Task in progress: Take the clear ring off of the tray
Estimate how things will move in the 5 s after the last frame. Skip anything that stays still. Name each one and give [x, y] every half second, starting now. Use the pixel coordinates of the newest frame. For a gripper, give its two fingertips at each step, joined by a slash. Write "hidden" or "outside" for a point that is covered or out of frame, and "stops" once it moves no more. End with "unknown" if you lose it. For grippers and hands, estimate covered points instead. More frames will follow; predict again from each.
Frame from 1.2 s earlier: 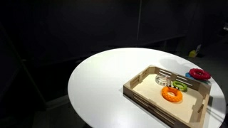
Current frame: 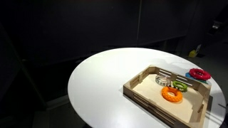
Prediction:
gripper: [219, 33]/[211, 35] [202, 39]/[195, 43] [192, 54]/[185, 59] [187, 60]/[179, 66] [185, 61]/[178, 67] [175, 67]/[168, 73] [168, 74]/[161, 81] [165, 78]/[158, 85] [163, 80]/[156, 87] [160, 83]/[157, 86] [156, 80]/[154, 82]

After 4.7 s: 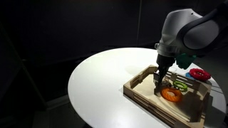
clear plastic ring: [161, 81] [157, 78] [162, 66] [173, 61] [179, 62] [181, 66] [181, 70] [180, 72] stops
gripper: [159, 83]/[157, 84] [155, 76]/[152, 78] [160, 67]/[158, 69] [171, 61]/[168, 62] [177, 64]/[175, 65] [178, 69]/[176, 70] [179, 72]/[176, 73] [182, 68]/[174, 72] [187, 62]/[178, 66] [197, 52]/[190, 56] [204, 39]/[196, 43]

